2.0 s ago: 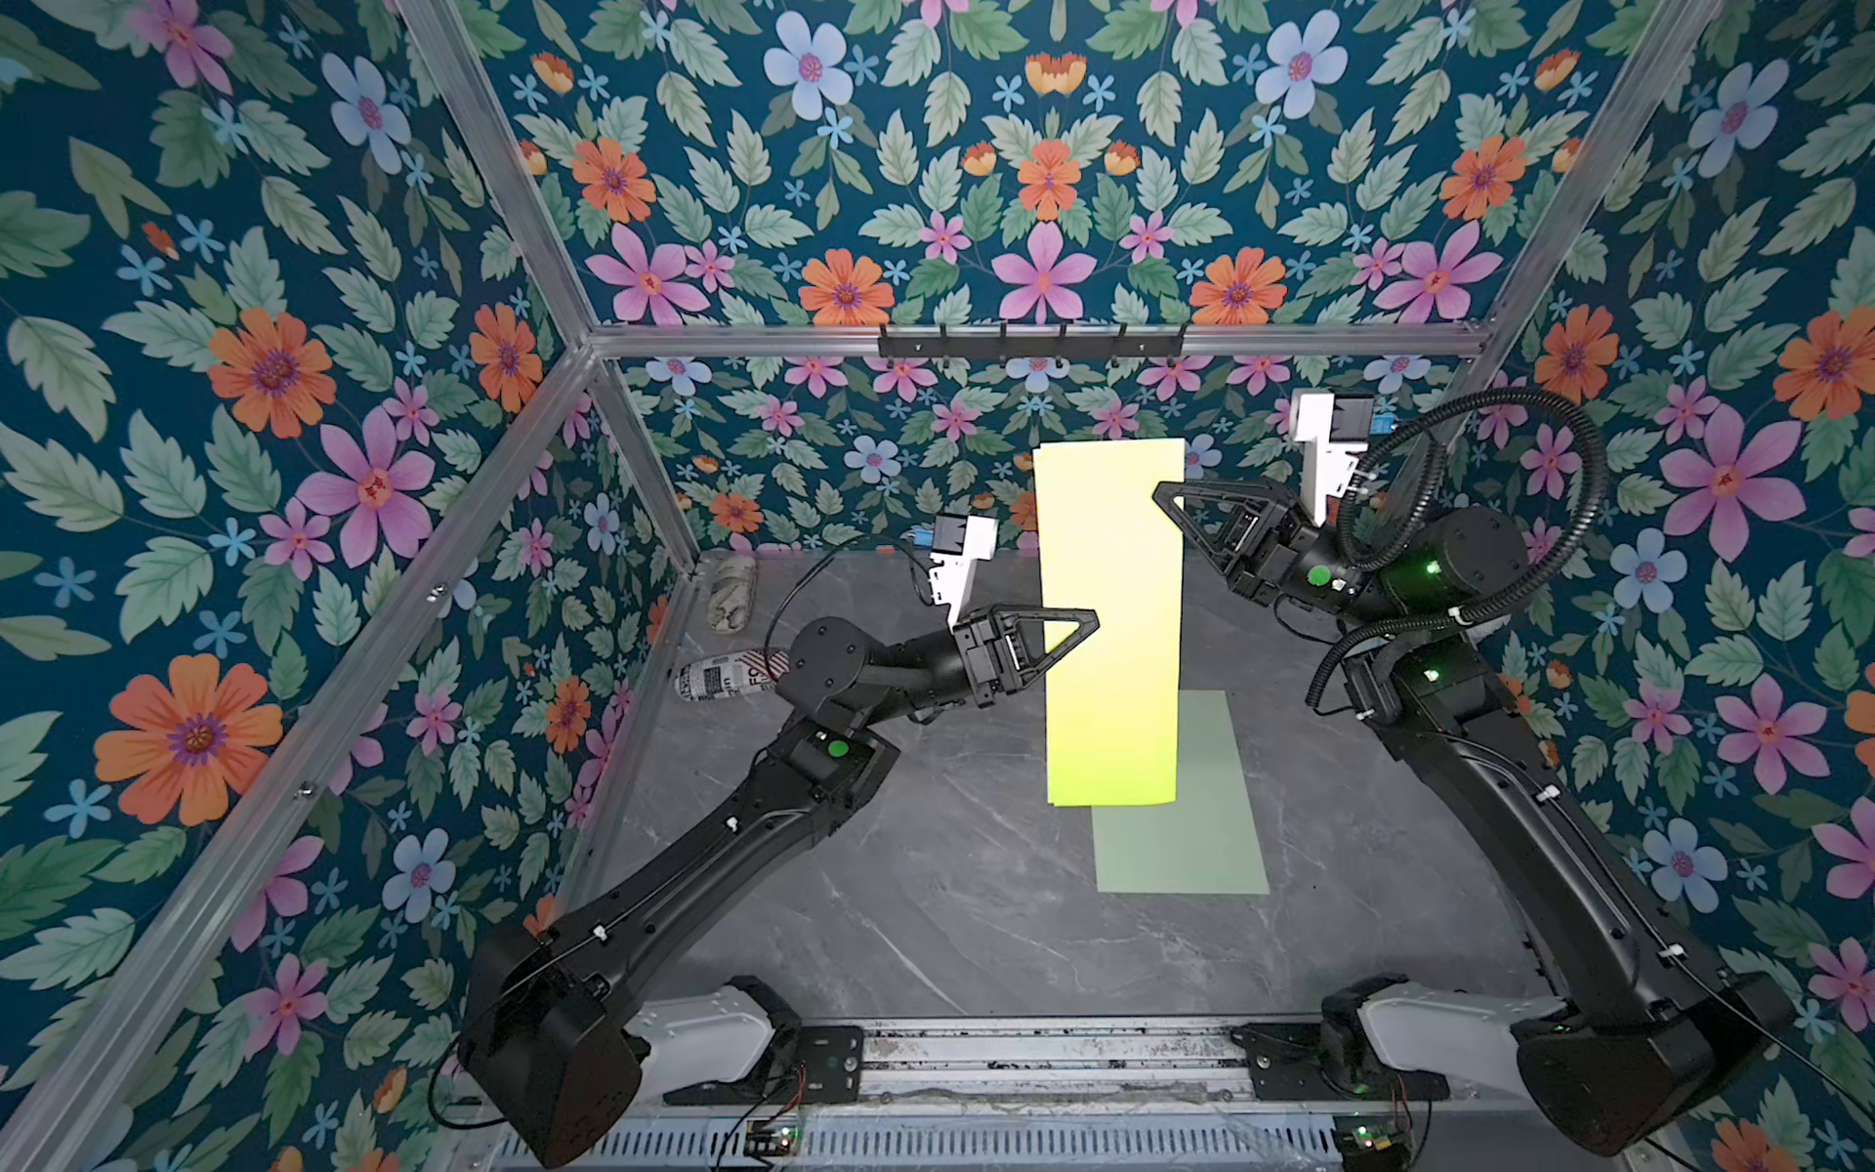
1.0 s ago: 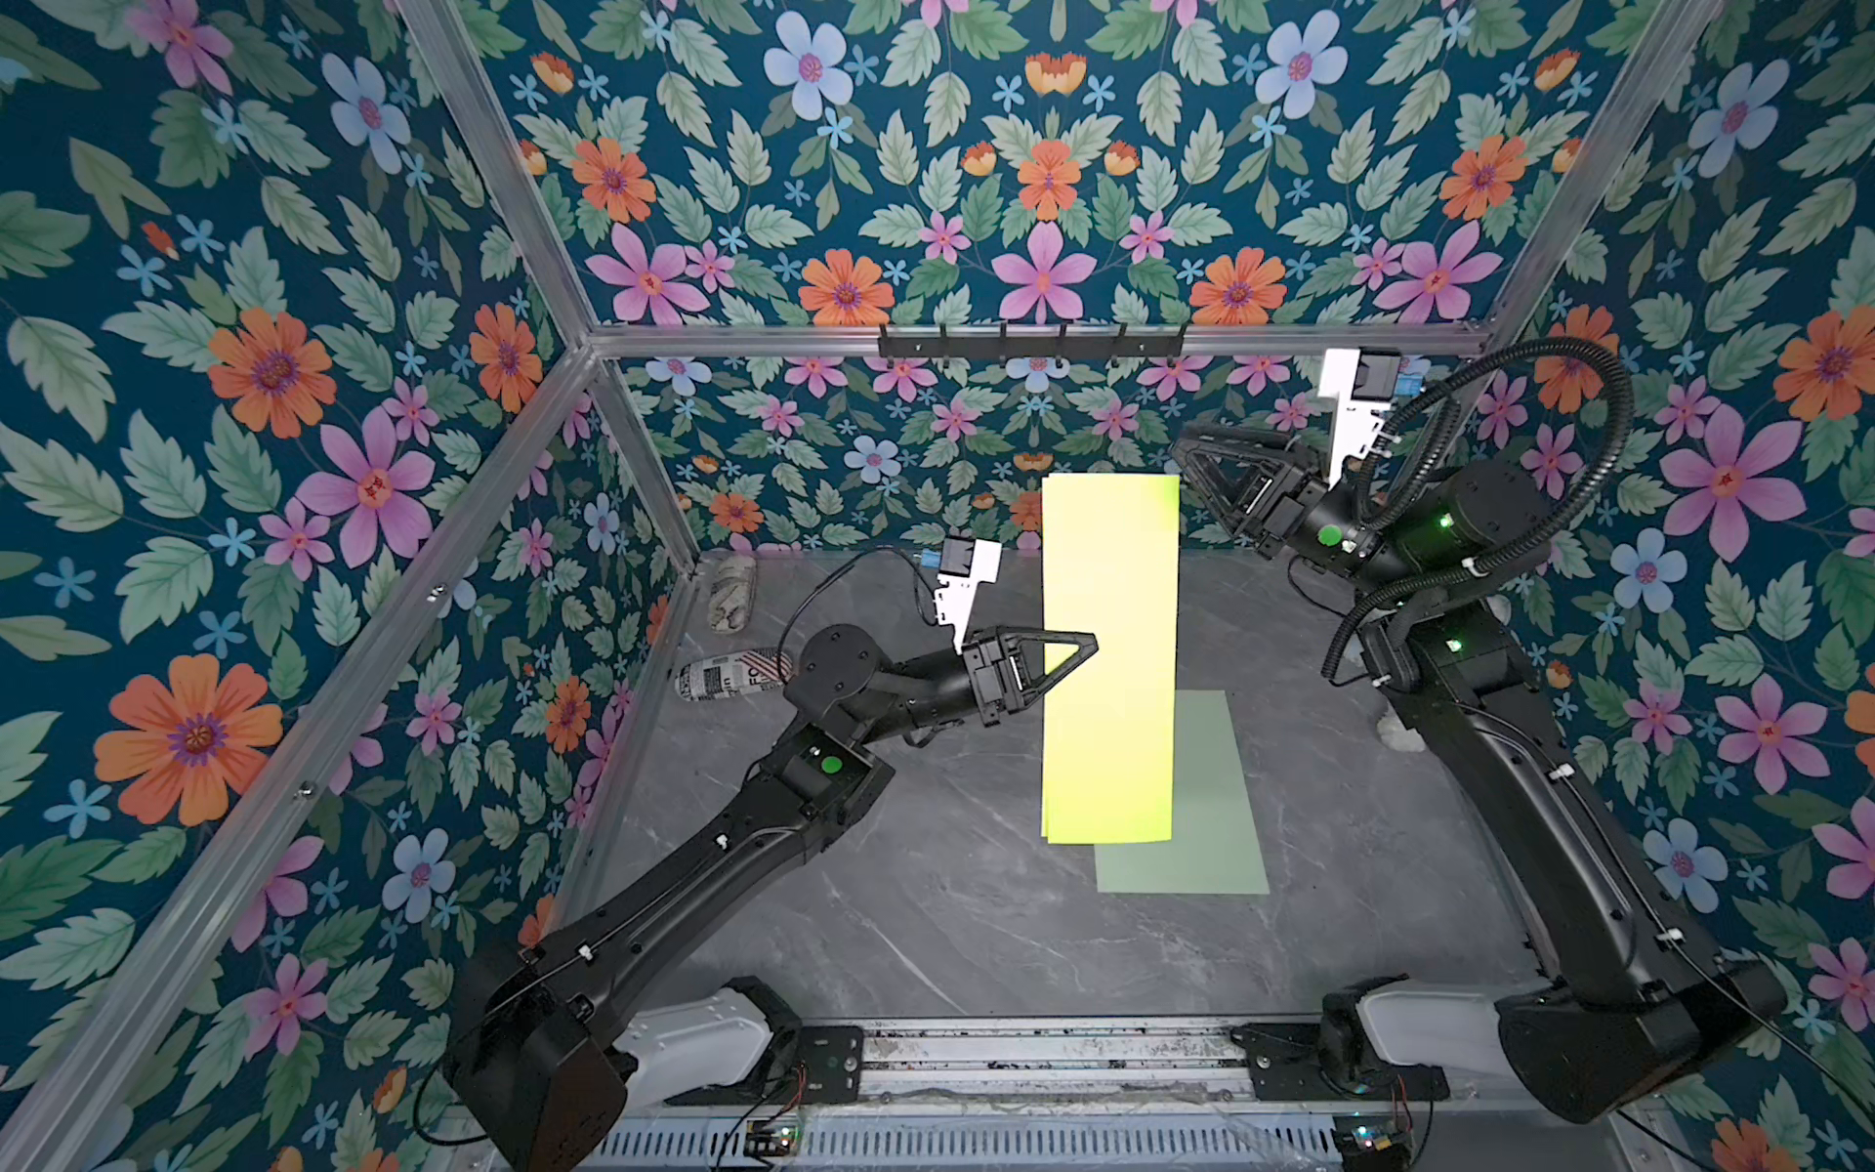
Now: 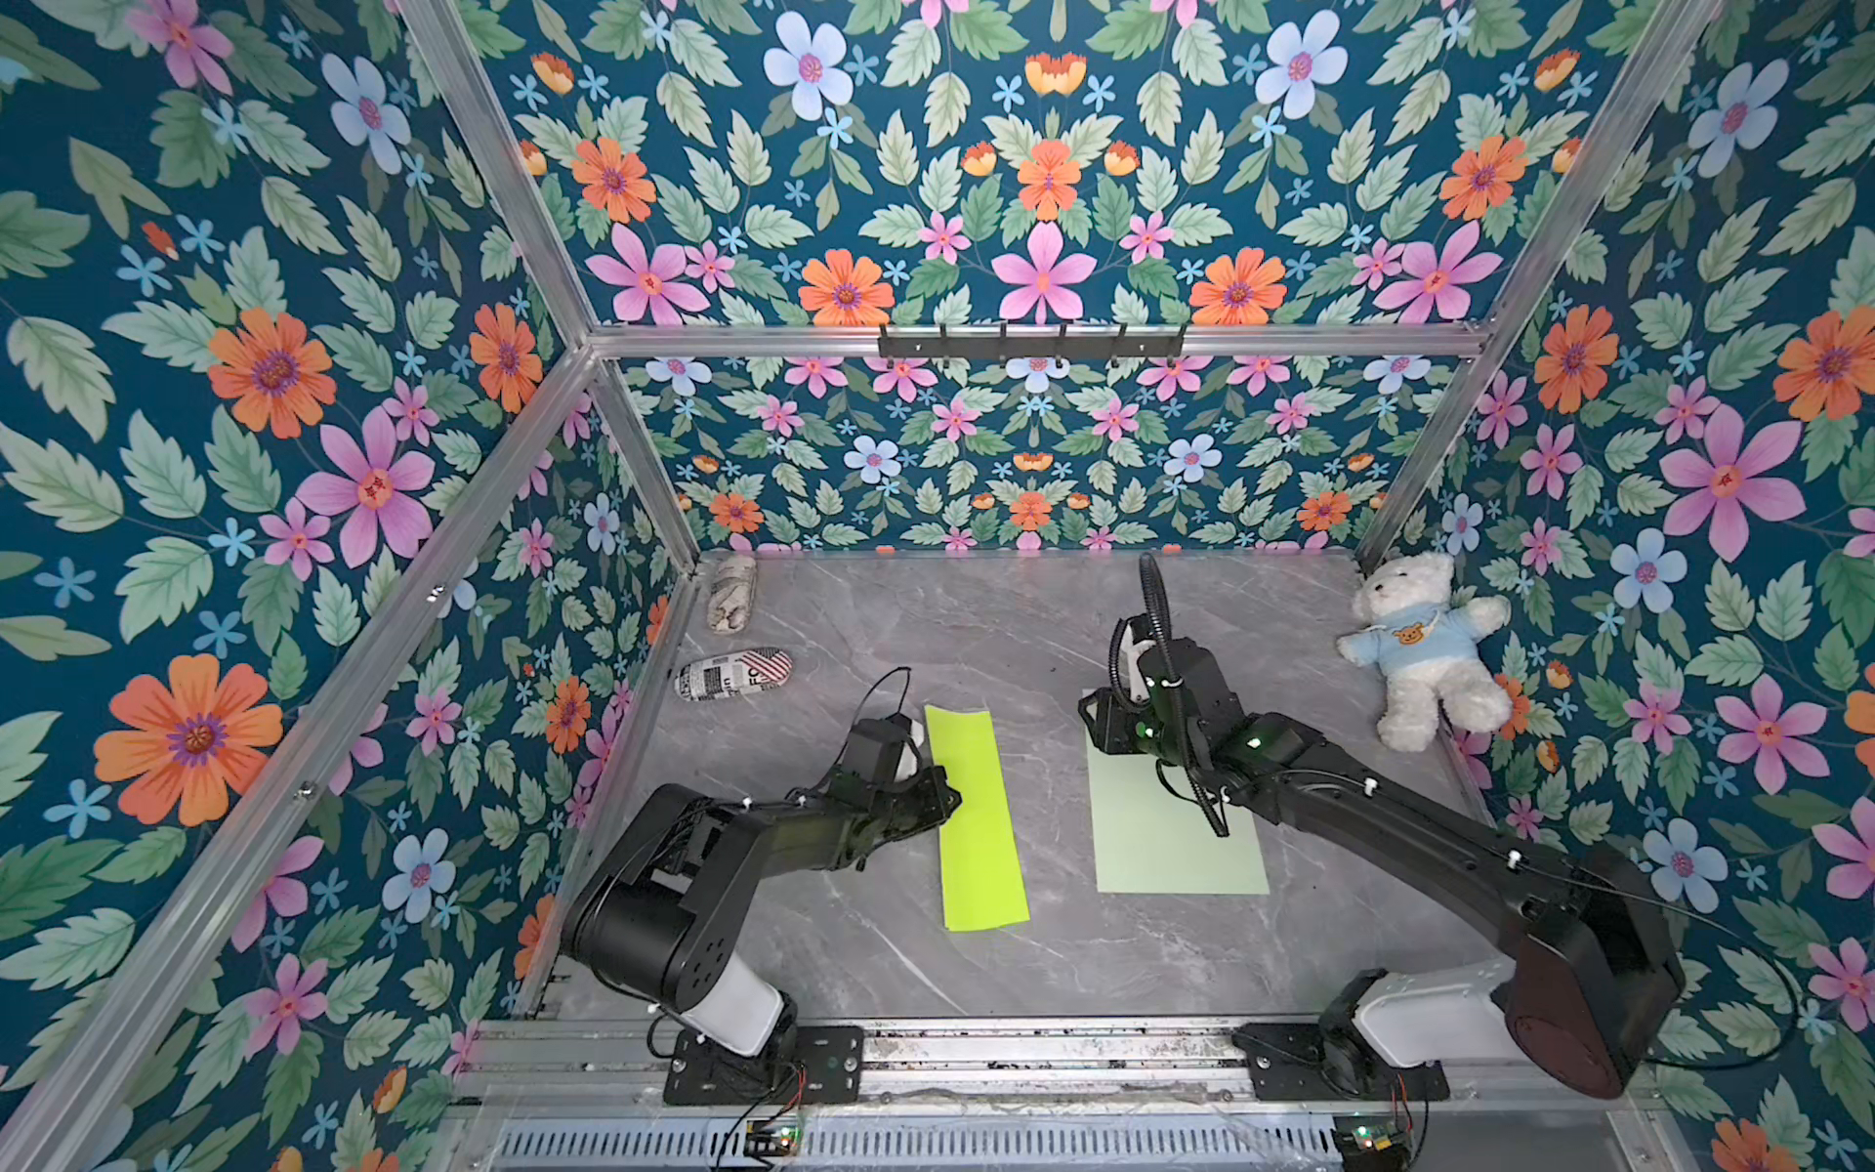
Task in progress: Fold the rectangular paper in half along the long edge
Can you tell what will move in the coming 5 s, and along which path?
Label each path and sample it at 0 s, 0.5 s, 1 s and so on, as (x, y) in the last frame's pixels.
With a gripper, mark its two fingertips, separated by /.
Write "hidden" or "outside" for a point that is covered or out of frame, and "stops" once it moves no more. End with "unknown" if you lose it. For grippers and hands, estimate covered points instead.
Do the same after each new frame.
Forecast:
lime green folded paper: (973, 815) (943, 727) (905, 735) (916, 747) (903, 751) stops
robot's left gripper: (959, 798)/(959, 798) (927, 685)/(927, 685) (903, 720)/(903, 720) (920, 727)/(935, 731) (948, 710)/(973, 712) (1042, 772)/(1042, 772) (1077, 769)/(1077, 769) (1074, 775)/(1074, 775) (1065, 776)/(1065, 776) (1059, 779)/(1059, 779) (1060, 763)/(1060, 763)
robot's right gripper: (1079, 708)/(1109, 708) (1095, 713)/(1128, 713) (1171, 722)/(1207, 725) (1201, 729)/(1238, 733) (1228, 728)/(1277, 745) (1229, 765)/(1260, 782) (1233, 782)/(1266, 802) (1234, 779)/(1268, 800) (1206, 762)/(1236, 780) (1183, 762)/(1213, 779) (1186, 765)/(1217, 783)

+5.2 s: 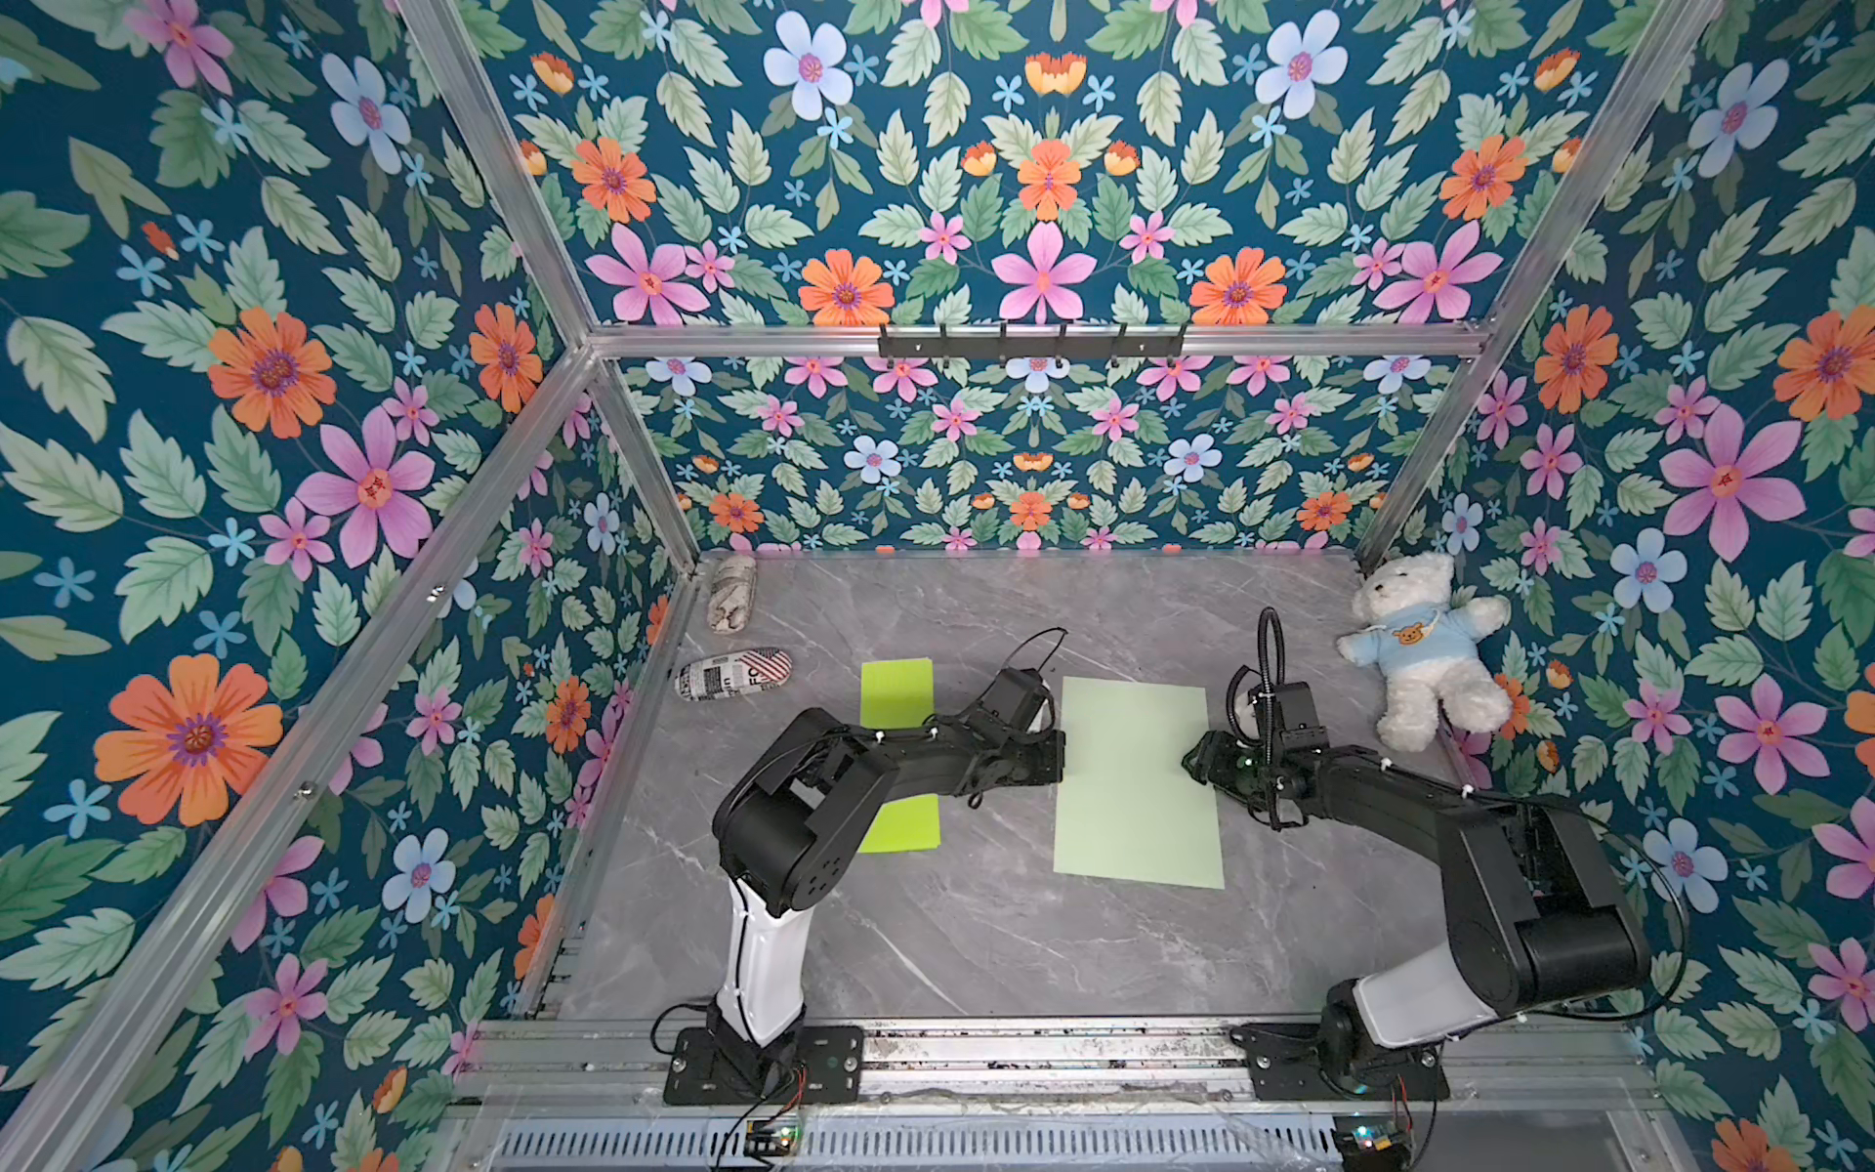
pale green paper sheet: (1137, 779) (1137, 779) (1129, 775) (1121, 770) (1113, 766) (1107, 761) (1103, 759) (1098, 759) (1094, 759) (1090, 759) (1089, 687)
robot's left gripper: (1060, 765)/(1060, 765) (1059, 769)/(1059, 769) (1058, 771)/(1058, 771) (1058, 771)/(1058, 771) (1057, 772)/(1057, 772) (1056, 774)/(1056, 774) (1055, 774)/(1055, 774) (1055, 774)/(1055, 774) (1048, 780)/(1048, 780) (1036, 758)/(1037, 758) (1002, 656)/(1005, 656)
robot's right gripper: (1185, 766)/(1217, 783) (1174, 763)/(1205, 781) (1157, 764)/(1185, 782) (1144, 761)/(1170, 780) (1119, 753)/(1144, 771) (1100, 749)/(1123, 765) (1090, 753)/(1114, 767) (1082, 759)/(1102, 770) (1085, 779)/(1096, 788) (1077, 752)/(1080, 762) (1090, 662)/(1081, 672)

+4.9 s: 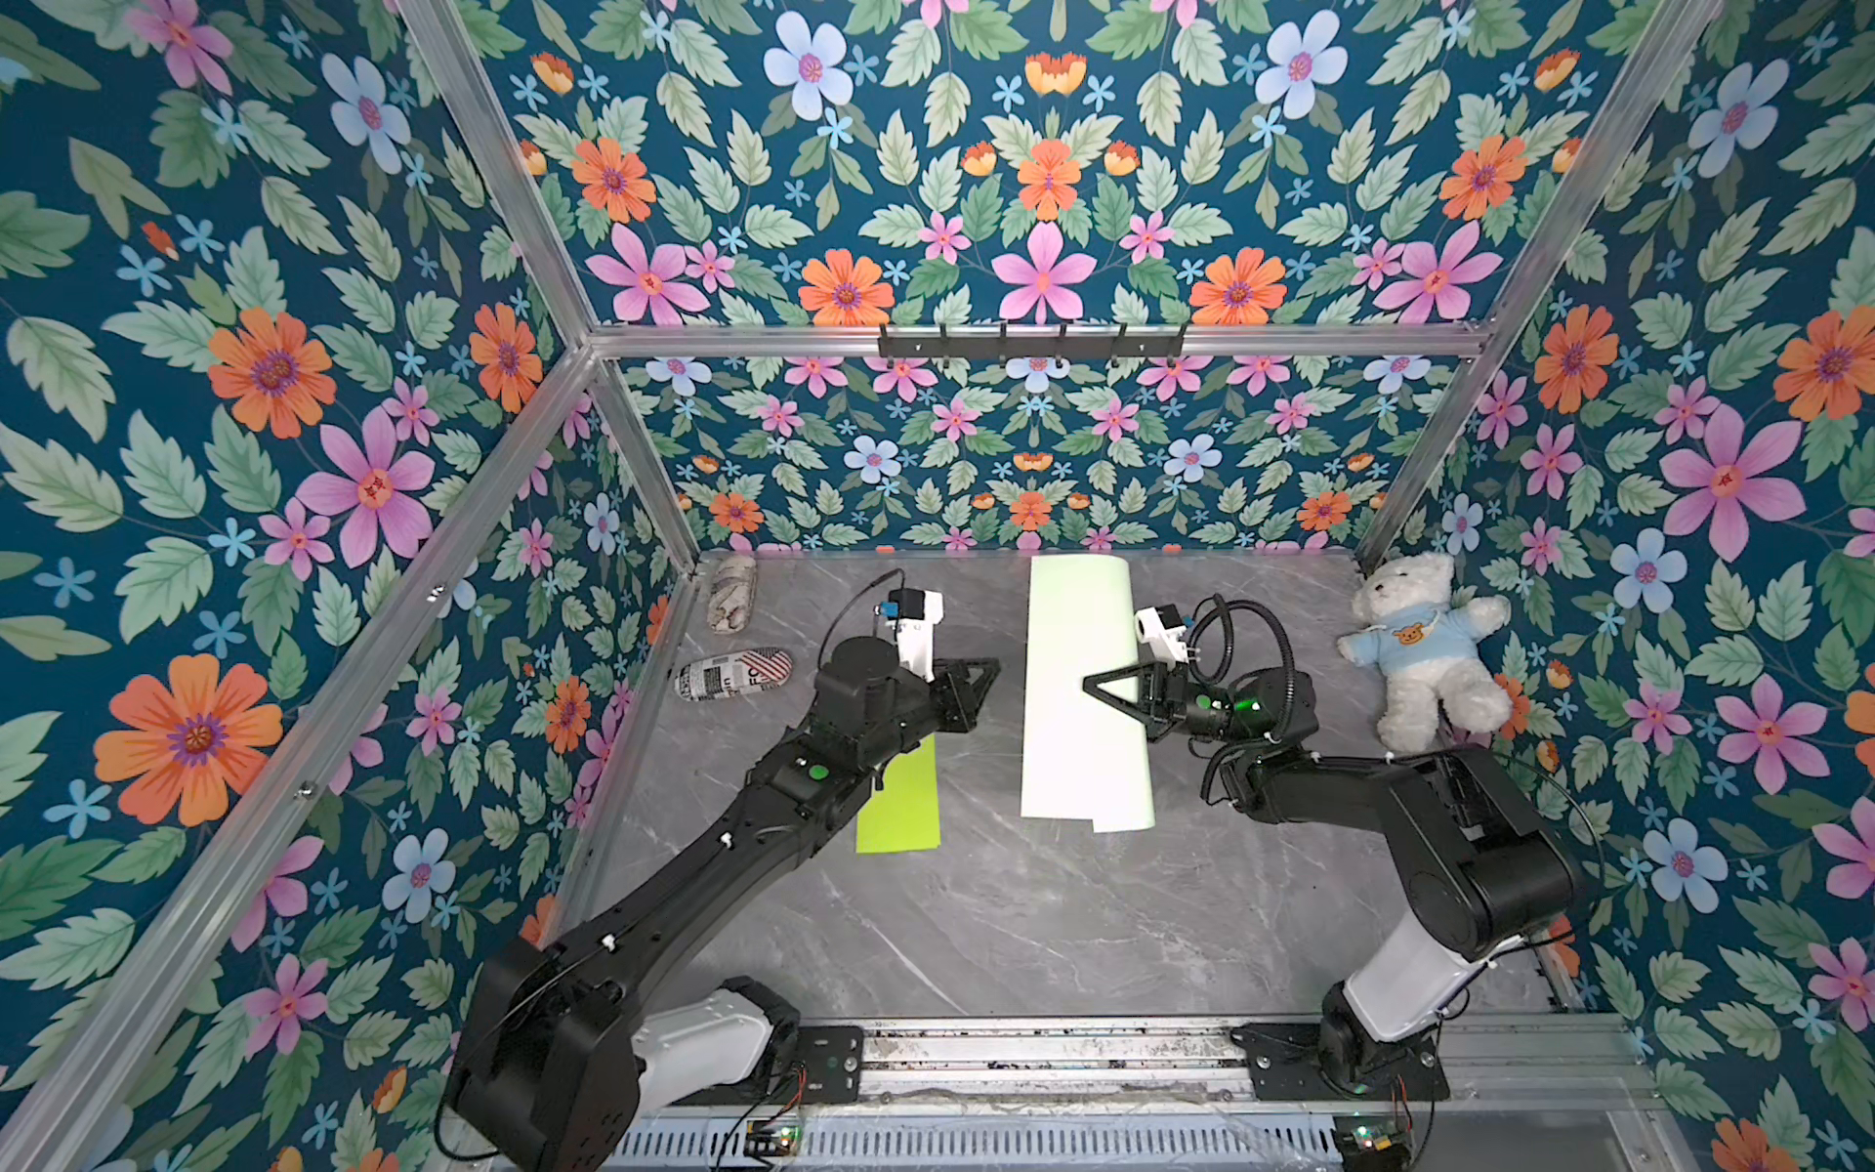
pale green paper sheet: (1087, 694) (1100, 660) (1109, 635) (1113, 624) (1090, 618) (1081, 607) (1075, 609) (1079, 607) (1081, 607) (1088, 609) (1097, 621)
robot's left gripper: (999, 666)/(1001, 666) (1030, 641)/(1033, 642) (1024, 647)/(1026, 647) (1023, 639)/(1025, 639) (1041, 625)/(1042, 626) (1055, 635)/(1058, 635) (1068, 647)/(1076, 646) (1054, 641)/(1073, 641) (1062, 658)/(1085, 658) (1072, 660)/(1072, 660) (1066, 656)/(1066, 656)
robot's right gripper: (1085, 683)/(1079, 692) (1113, 624)/(1097, 632) (1116, 614)/(1100, 623) (1124, 619)/(1105, 623) (1095, 610)/(1083, 615) (1089, 599)/(1078, 605) (1083, 599)/(1071, 606) (1084, 599)/(1073, 607) (1084, 600)/(1073, 608) (1095, 597)/(1082, 606) (1103, 598)/(1089, 609)

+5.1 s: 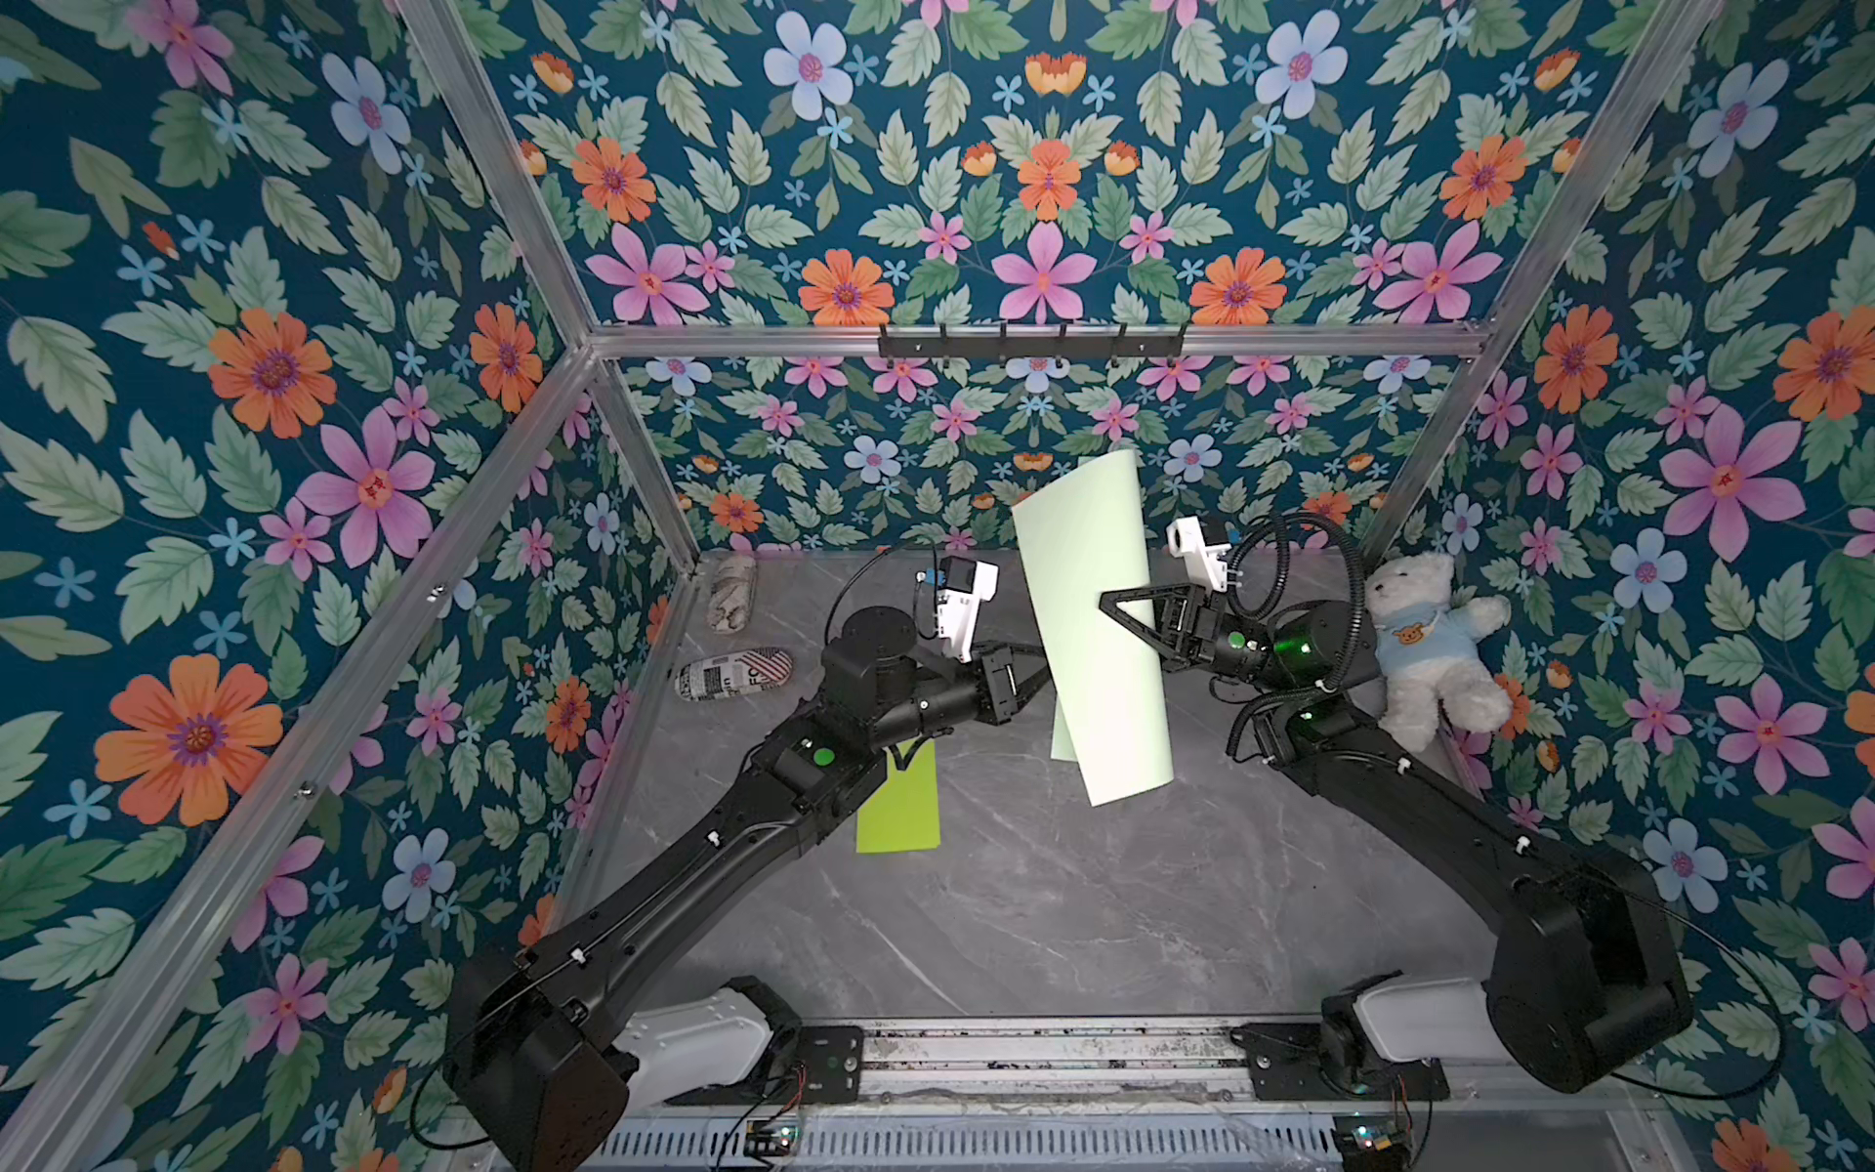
robot's right gripper: (1103, 599)/(1090, 609) (1107, 596)/(1097, 606) (1087, 610)/(1080, 621) (1077, 621)/(1077, 629) (1076, 634)/(1079, 639) (1087, 620)/(1087, 624) (1100, 609)/(1101, 615) stops

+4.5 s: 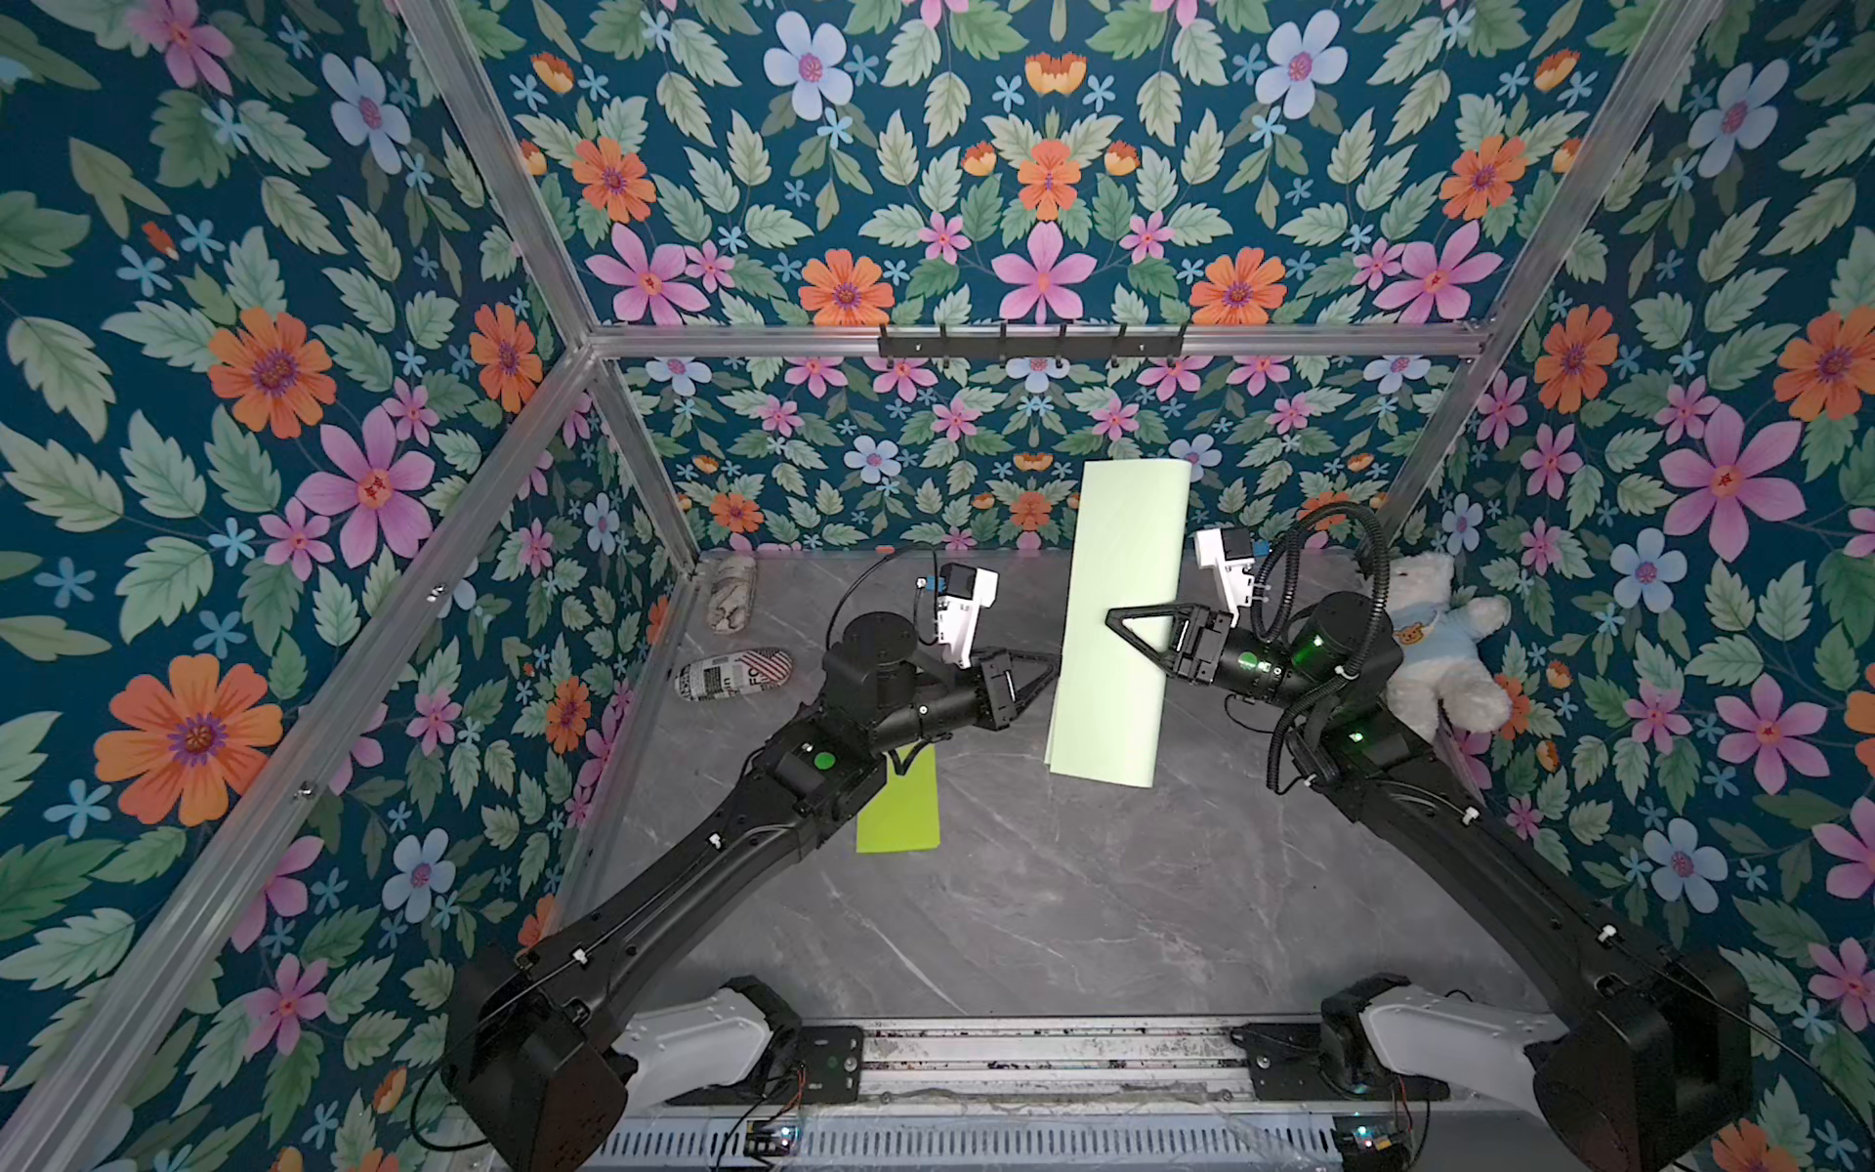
robot's left gripper: (1065, 664)/(1065, 664) (1064, 667)/(1064, 667) (1063, 669)/(1063, 669) (1063, 669)/(1063, 669) (1053, 665)/(1063, 666) (1037, 638)/(1049, 645) (1051, 632)/(1061, 640) stops

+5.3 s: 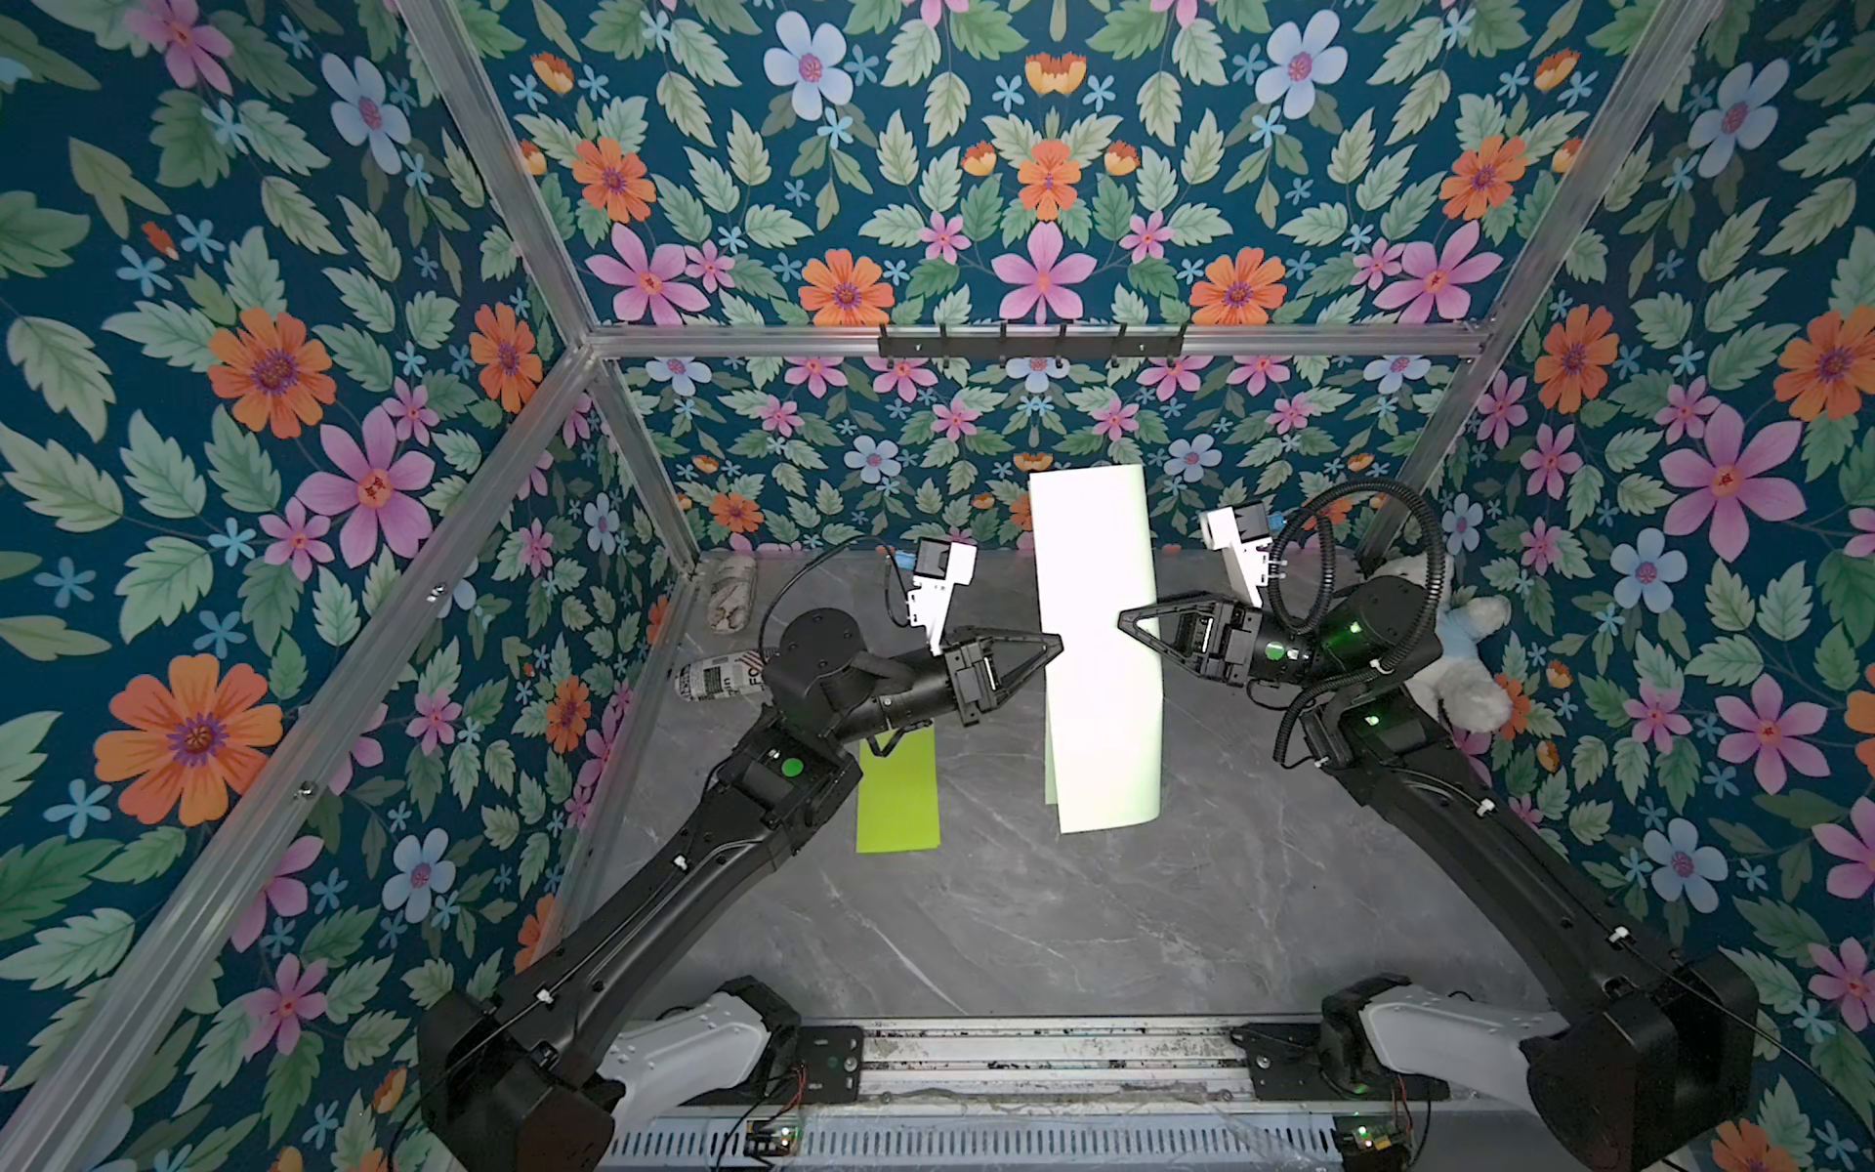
pale green paper sheet: (1099, 648) (1102, 648) (1105, 648) (1098, 648) (1094, 648) (1099, 648) (1102, 650) (1102, 650) (1098, 655) (1081, 672) (1069, 674)
robot's right gripper: (1121, 618)/(1116, 614) (1125, 637)/(1122, 634) (1125, 644)/(1123, 642) (1124, 645)/(1124, 645) (1127, 631)/(1124, 626) (1129, 615)/(1129, 615) (1130, 618)/(1128, 615) (1120, 621)/(1117, 618) (1117, 631)/(1117, 631) (1092, 647)/(1092, 647) (1084, 649)/(1084, 649)

